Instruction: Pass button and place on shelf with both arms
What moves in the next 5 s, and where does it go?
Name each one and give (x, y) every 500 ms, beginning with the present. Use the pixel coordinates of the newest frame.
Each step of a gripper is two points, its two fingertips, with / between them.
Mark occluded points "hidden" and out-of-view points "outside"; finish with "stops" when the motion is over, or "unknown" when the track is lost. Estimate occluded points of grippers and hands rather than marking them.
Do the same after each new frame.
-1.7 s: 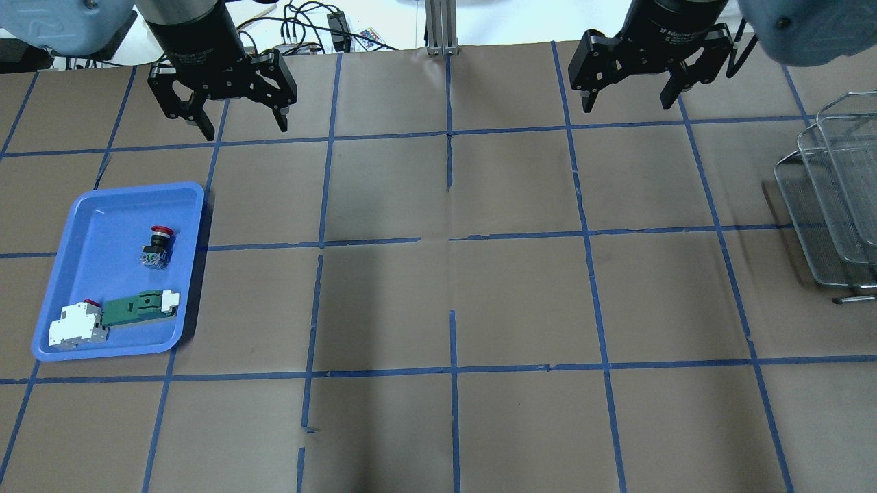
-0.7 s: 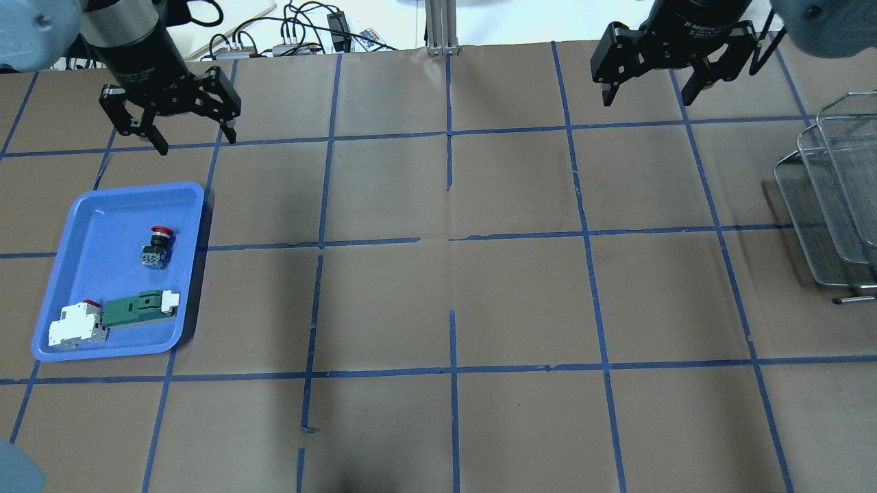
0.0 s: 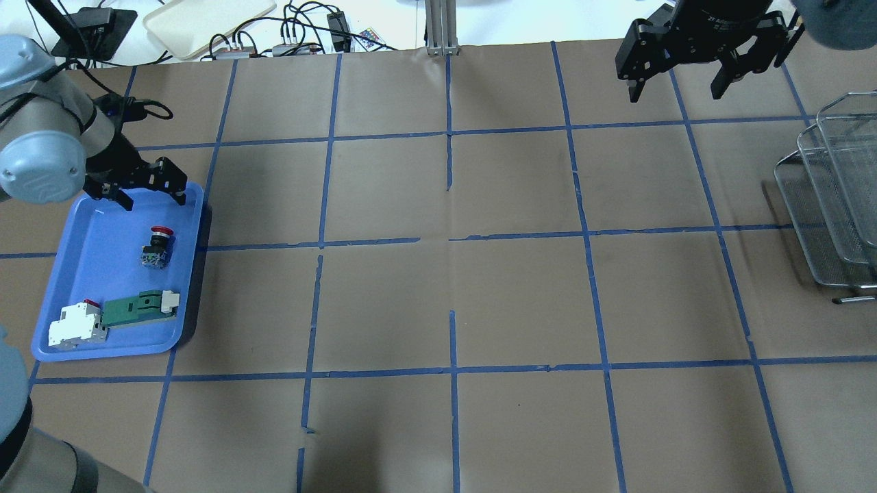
red-capped push button: (158, 246) (158, 246) (158, 246) (153, 230) (170, 181) (272, 121) (367, 93) (437, 86) (506, 79) (531, 76) (538, 74)
robot's left gripper: (133, 205)/(182, 200) (127, 236)/(172, 235) (138, 254)/(179, 255) (149, 252)/(168, 254) (153, 193)/(170, 200) (256, 122)/(266, 137) (392, 89)/(399, 109) (483, 80)/(486, 105) (510, 82)/(512, 108) (523, 82)/(525, 109) (530, 80)/(531, 108)
robot's right gripper: (636, 97)/(712, 93) (639, 102)/(717, 98) (627, 108)/(702, 108) (624, 113)/(699, 113) (624, 105)/(699, 104) (605, 105)/(670, 89) (608, 119)/(653, 86) (561, 125)/(597, 93) (563, 118)/(583, 72) (570, 105)/(576, 44) (560, 90)/(563, 25)

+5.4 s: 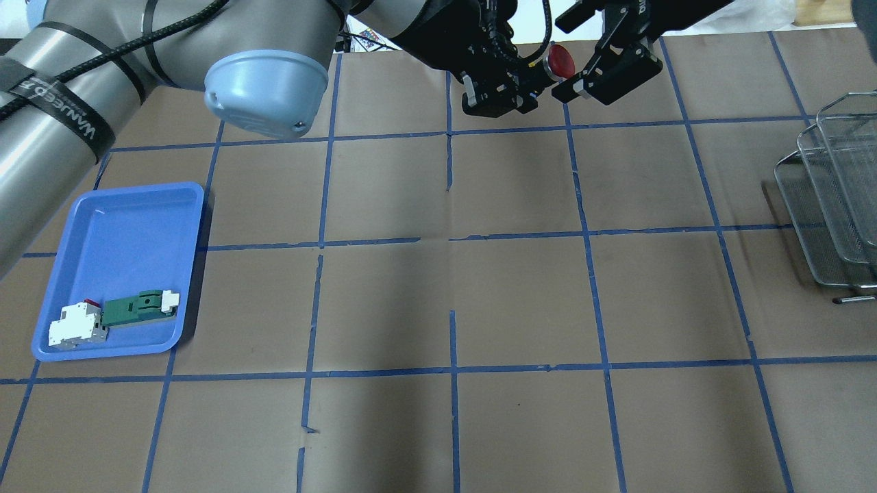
red-capped push button: (544, 73) (543, 73) (541, 74) (539, 74) (534, 73) (556, 74) (682, 79) (765, 82) hidden hidden hidden
robot's left gripper: (531, 79)/(533, 106) (531, 78)/(533, 106) (531, 79)/(533, 107) (525, 83)/(528, 113) (498, 62)/(505, 120) (408, 70)/(431, 127) (275, 98)/(316, 138) (198, 126)/(260, 140) (198, 147)/(267, 144) (202, 149)/(272, 145) (207, 150)/(279, 148)
robot's right gripper: (554, 97)/(557, 33) (547, 106)/(550, 43) (541, 102)/(543, 51) (536, 91)/(536, 64) (539, 90)/(539, 64) (554, 92)/(555, 67) (677, 86)/(680, 65) (825, 104)/(829, 84) outside outside outside

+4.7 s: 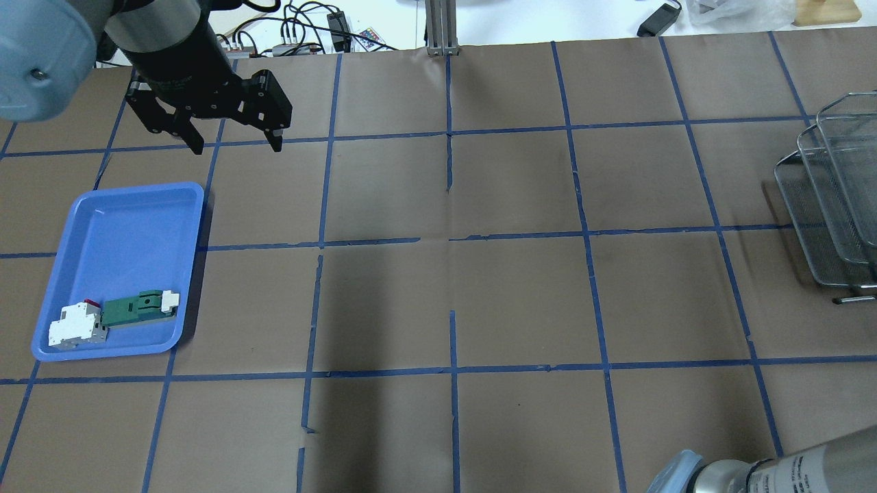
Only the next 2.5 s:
robot's right gripper: outside outside outside (738, 134)/(779, 107) (635, 136)/(698, 115) (605, 124)/(677, 112)

